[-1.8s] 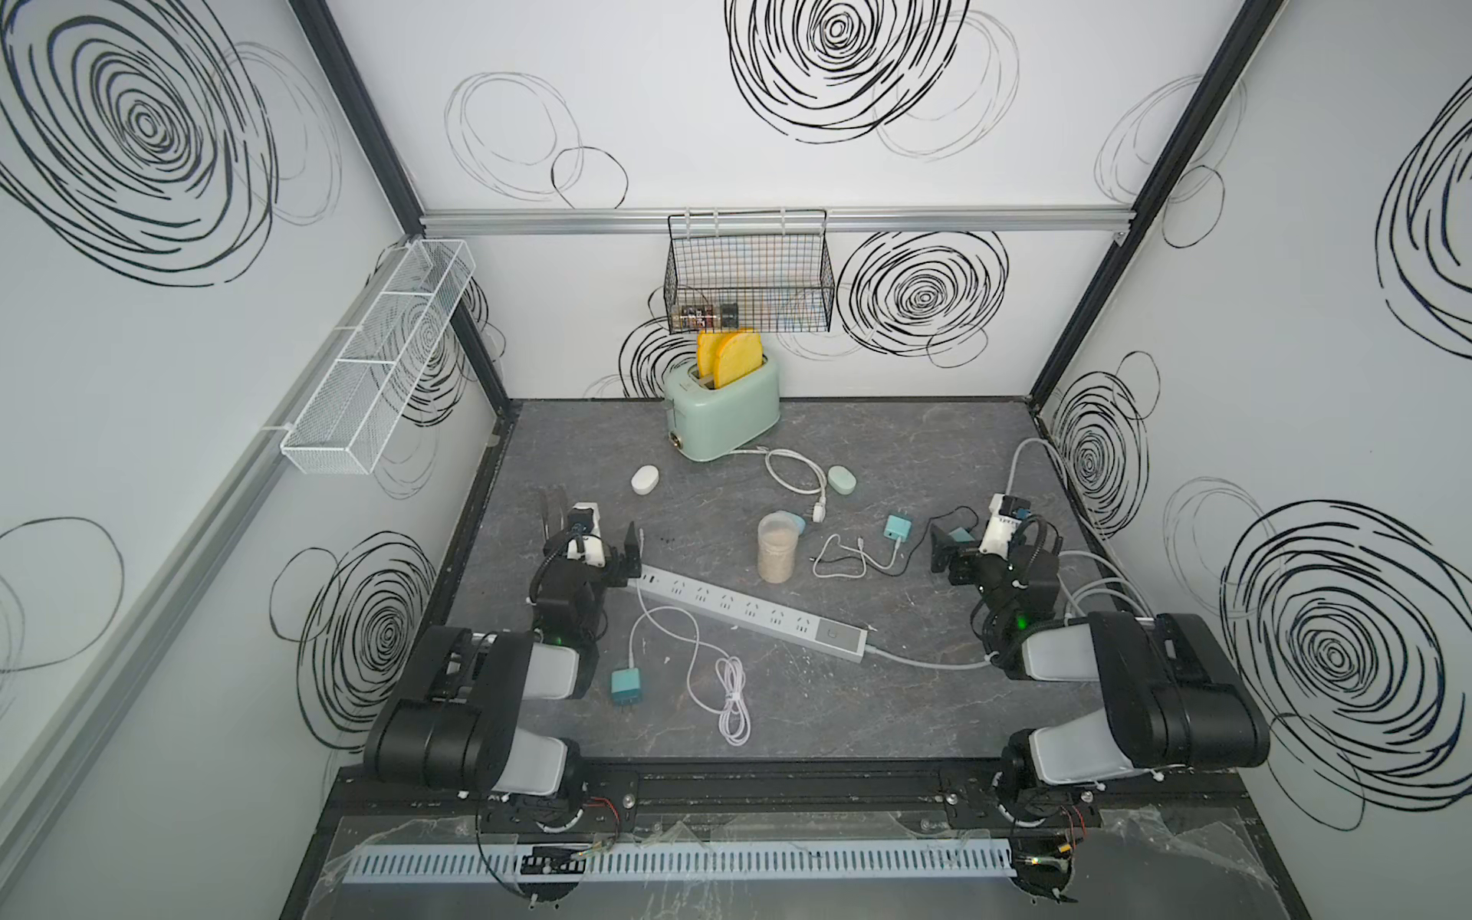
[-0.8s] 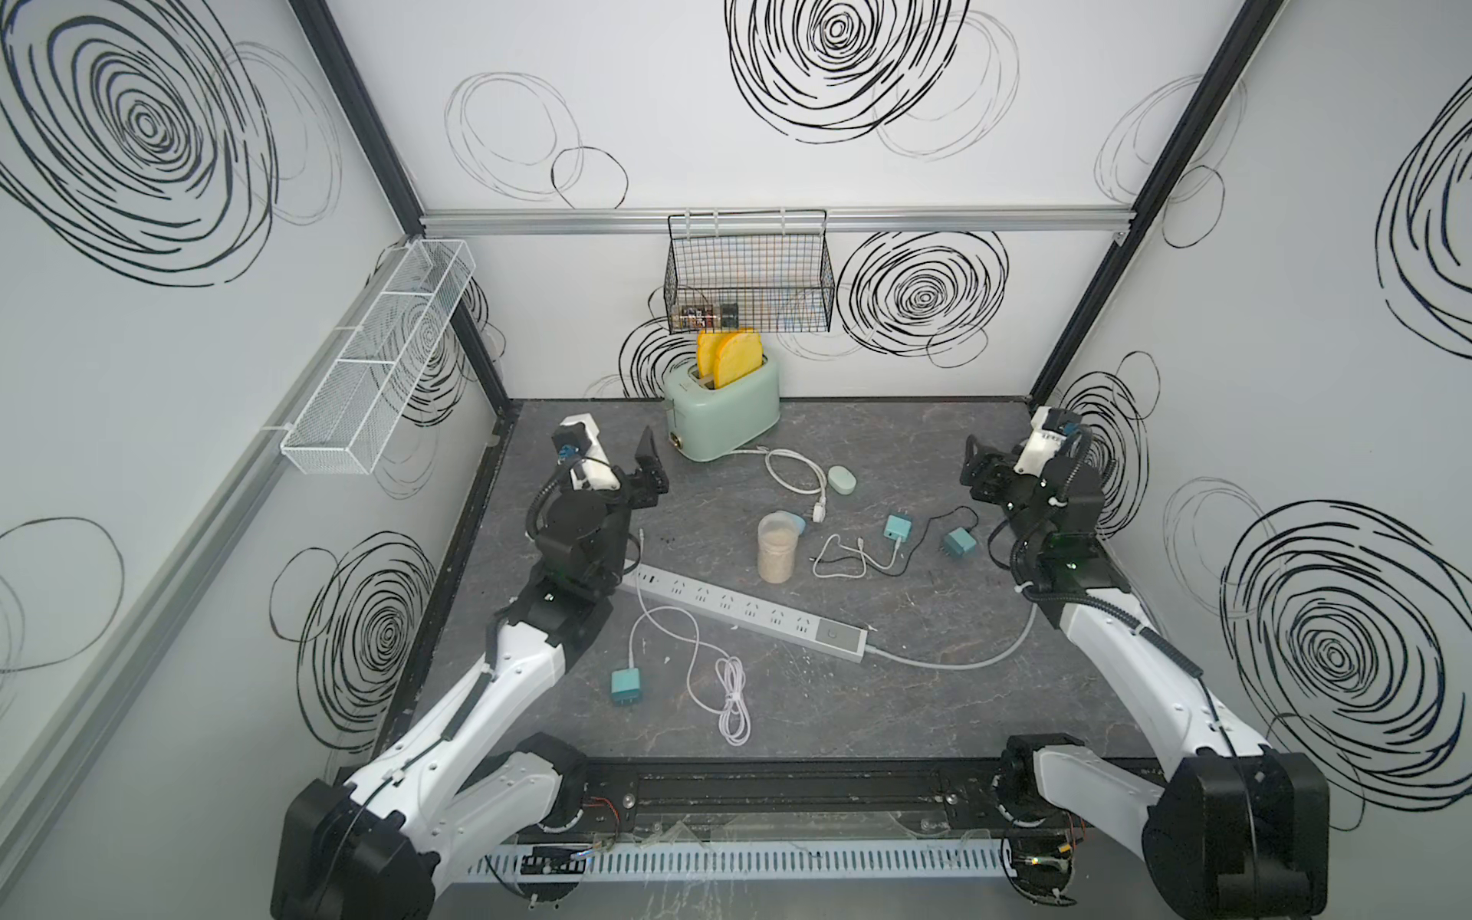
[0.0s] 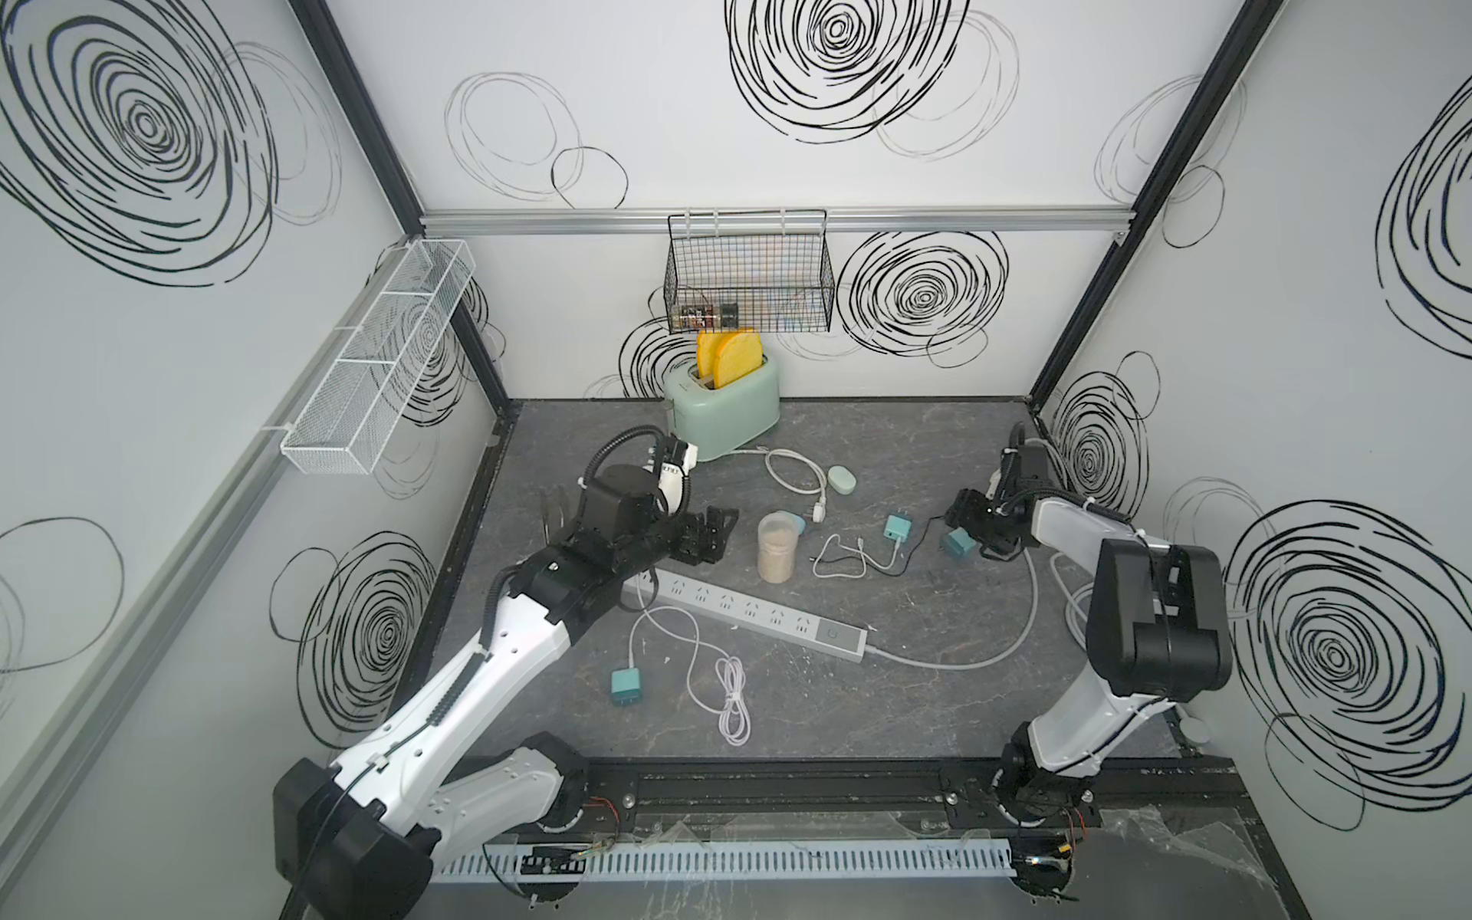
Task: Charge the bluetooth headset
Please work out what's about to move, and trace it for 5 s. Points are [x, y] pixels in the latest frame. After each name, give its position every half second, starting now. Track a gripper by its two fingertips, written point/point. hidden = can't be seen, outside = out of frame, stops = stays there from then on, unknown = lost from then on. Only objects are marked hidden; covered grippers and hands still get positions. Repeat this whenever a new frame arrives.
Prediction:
teal charger with black cable: [959, 543] [957, 544] [956, 545] [953, 545] [942, 538] [926, 522] [918, 509] [908, 503] [895, 506] [882, 510] [848, 489]
left gripper: [713, 527]/[738, 513] [732, 544]/[759, 526] [750, 562]/[779, 539] [763, 570]/[794, 546] [786, 575]/[818, 550] [831, 585]/[862, 558] [868, 574]/[895, 552] [889, 563]/[912, 543] [885, 551]/[903, 533] [882, 539]/[895, 523] [845, 497]/[859, 499]
right gripper: [945, 520]/[978, 540] [944, 525]/[975, 548] [942, 530]/[972, 556] [941, 534]/[969, 560] [934, 524]/[955, 548] [922, 506]/[935, 527] [917, 495]/[927, 517] [909, 489]/[918, 512] [897, 494]/[907, 515] [886, 498]/[895, 519] [897, 487]/[921, 522]

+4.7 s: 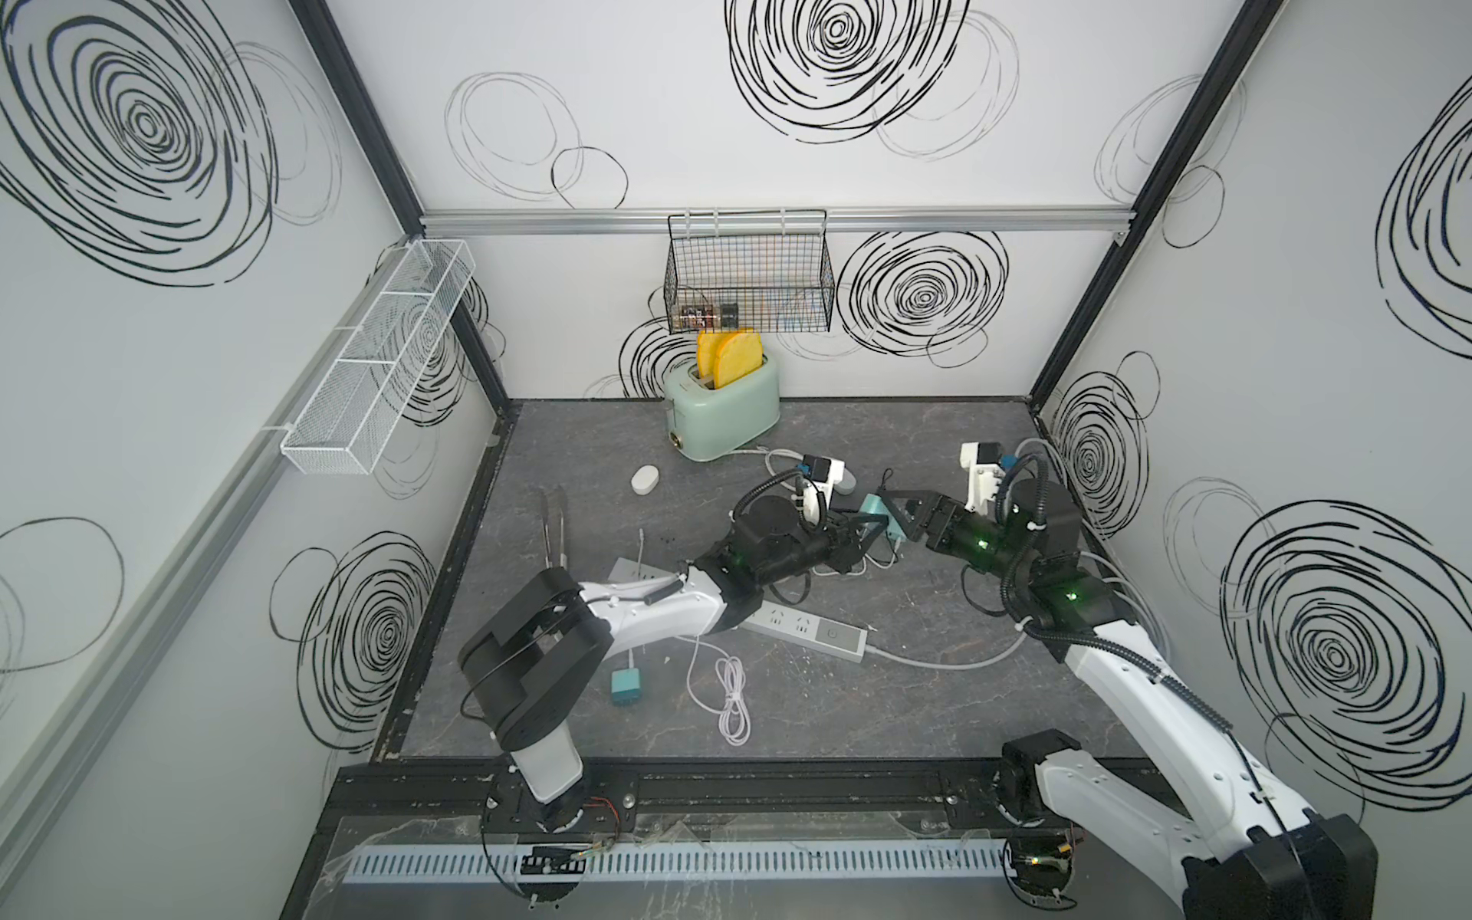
teal charger with black cable: [874, 508] [838, 482] [842, 494] [843, 503] [850, 511] [858, 524] [852, 556] [829, 597] [814, 618] stops
left gripper: [874, 529]/[888, 515] [833, 485]/[847, 494] [834, 496]/[850, 507] [841, 505]/[857, 516] [839, 506]/[856, 518] [803, 496]/[821, 508] [761, 528]/[774, 521] [735, 576]/[744, 556] [725, 597]/[731, 574] stops
right gripper: [881, 495]/[897, 527] [898, 484]/[923, 519] [861, 487]/[866, 510] [853, 485]/[857, 507] [853, 495]/[857, 513] [862, 506]/[862, 524] [858, 539]/[853, 557] [832, 582]/[825, 598] [814, 604]/[807, 618] stops

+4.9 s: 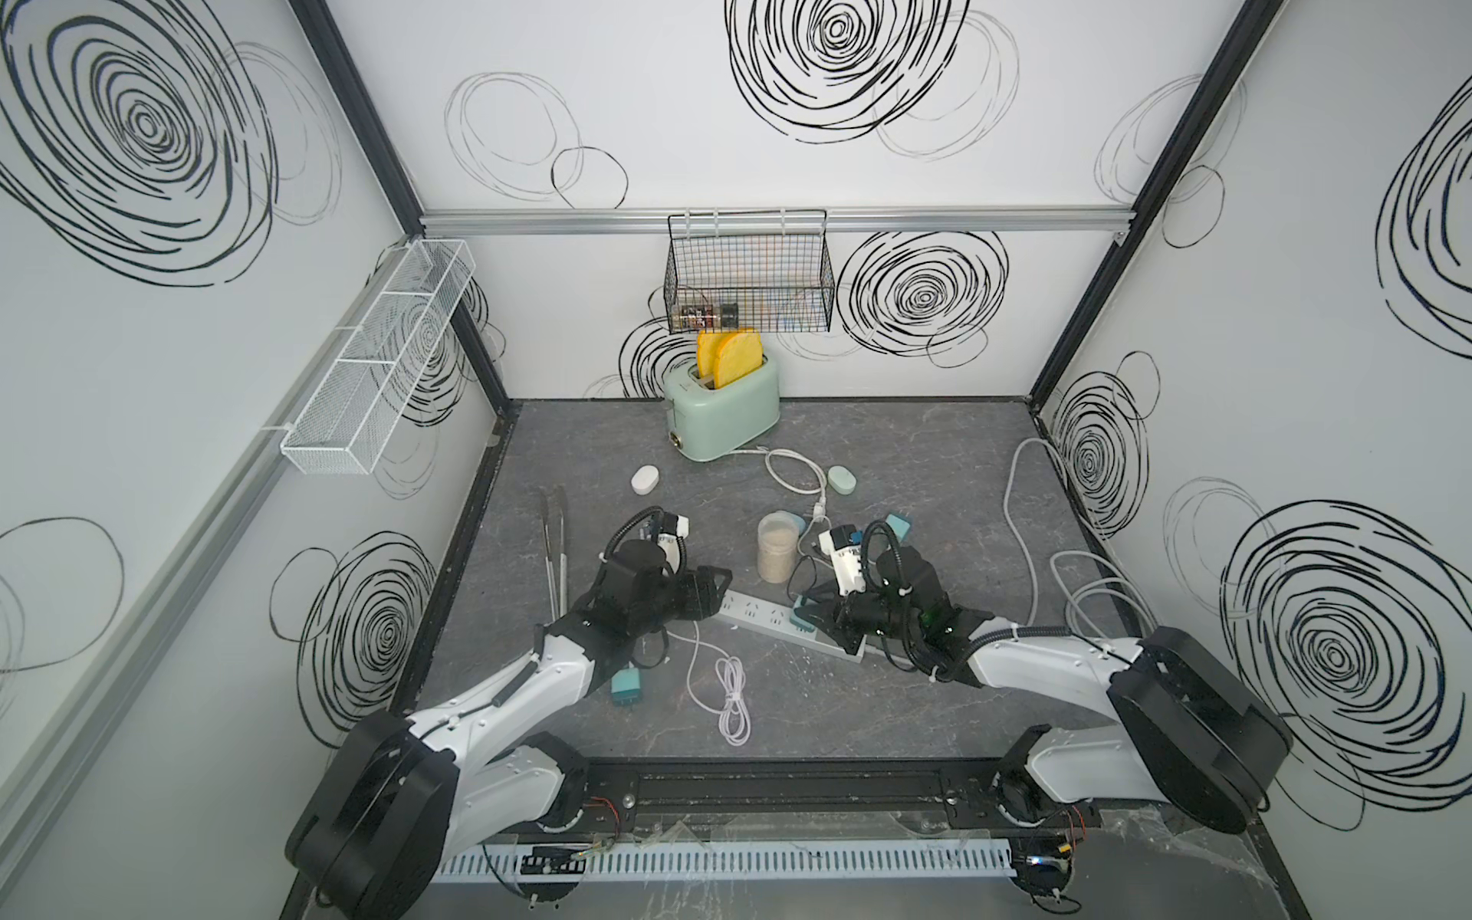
left gripper: [725, 596]/[731, 573] [725, 596]/[731, 573] [725, 596]/[731, 575] [725, 597]/[733, 577] [725, 598]/[733, 576] [724, 598]/[731, 575] [722, 596]/[731, 573] [721, 601]/[729, 581] [721, 622]/[732, 606] [728, 630]/[737, 620] [729, 630]/[738, 621]

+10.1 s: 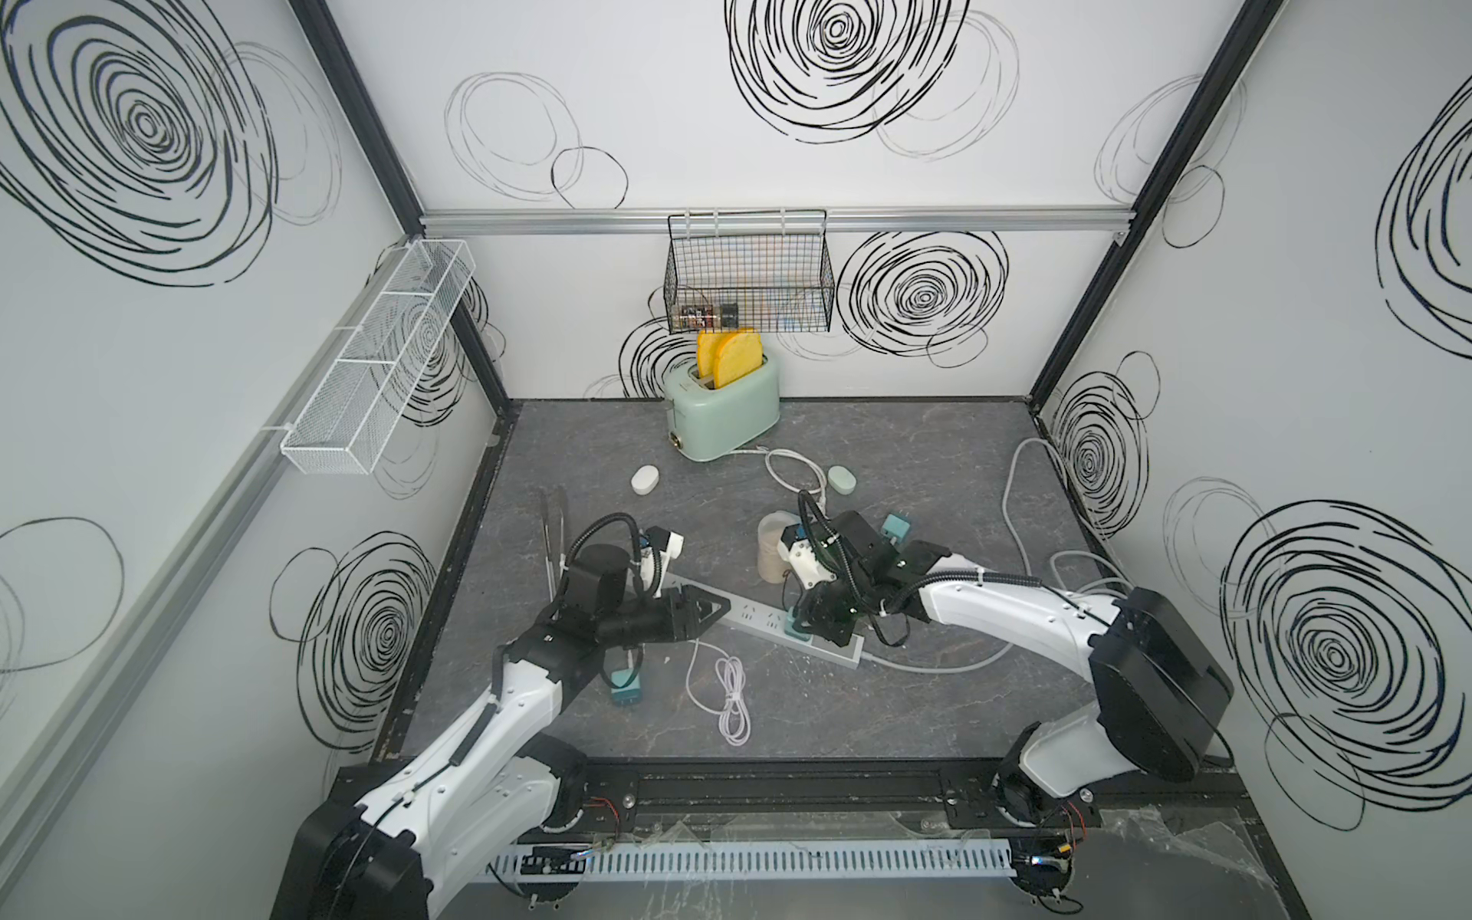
teal charger with black cable: [798, 626] [798, 626] [796, 626] [796, 626] [794, 627] [789, 629] [778, 625] [771, 621] [763, 619] stops
white power strip: [736, 612] [736, 612] [736, 612] [735, 613] [732, 615] [728, 616] [716, 611] [709, 607] [701, 605] stops
right gripper: [800, 612]/[798, 628] [800, 616]/[796, 632] [800, 619]/[791, 632] [799, 619]/[790, 632] [797, 620]/[787, 634] [793, 622]/[782, 636] [783, 618]/[769, 632] [776, 614]/[761, 627] stops

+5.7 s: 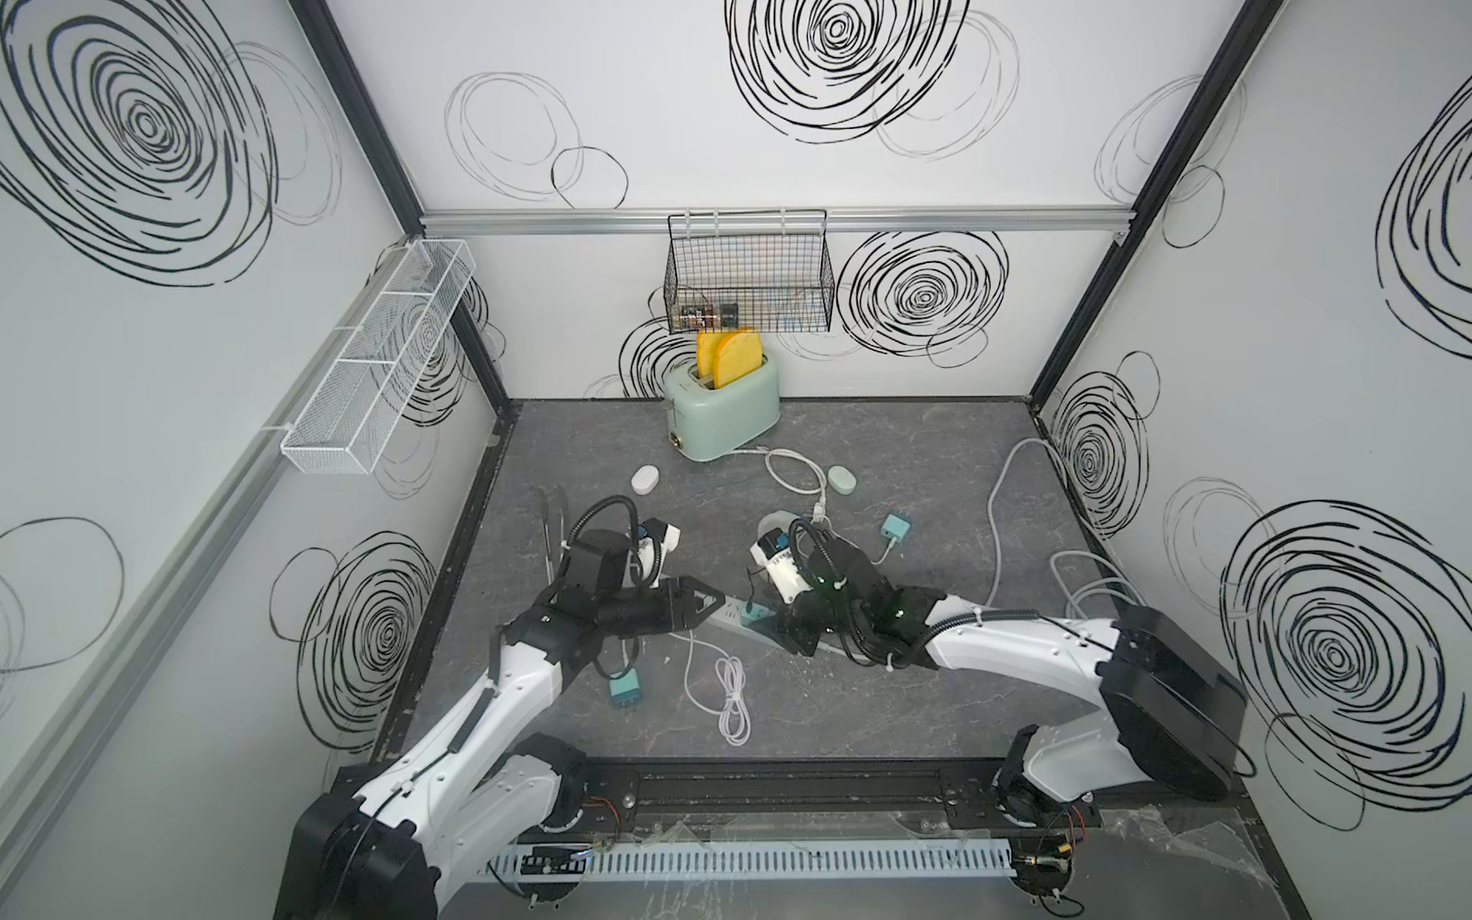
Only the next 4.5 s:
teal charger with white cable: [626, 685] [626, 685] [626, 685] [626, 685] [626, 685] [626, 686] [638, 659] [655, 616] hidden hidden
left gripper: [715, 609]/[727, 598] [678, 619]/[690, 600] [633, 642]/[644, 616] [592, 665]/[643, 655] [587, 678]/[649, 666] [595, 684]/[649, 674] [619, 660]/[656, 652] [654, 603]/[685, 595] [684, 582]/[706, 572] [697, 589]/[718, 570]
right gripper: [770, 607]/[752, 626] [796, 570]/[787, 582] [789, 589]/[780, 600] [794, 608]/[785, 617] [797, 617]/[788, 628] [803, 607]/[796, 619] [810, 598]/[801, 612] [793, 578]/[785, 592] [763, 545]/[755, 559] [738, 540]/[729, 554]

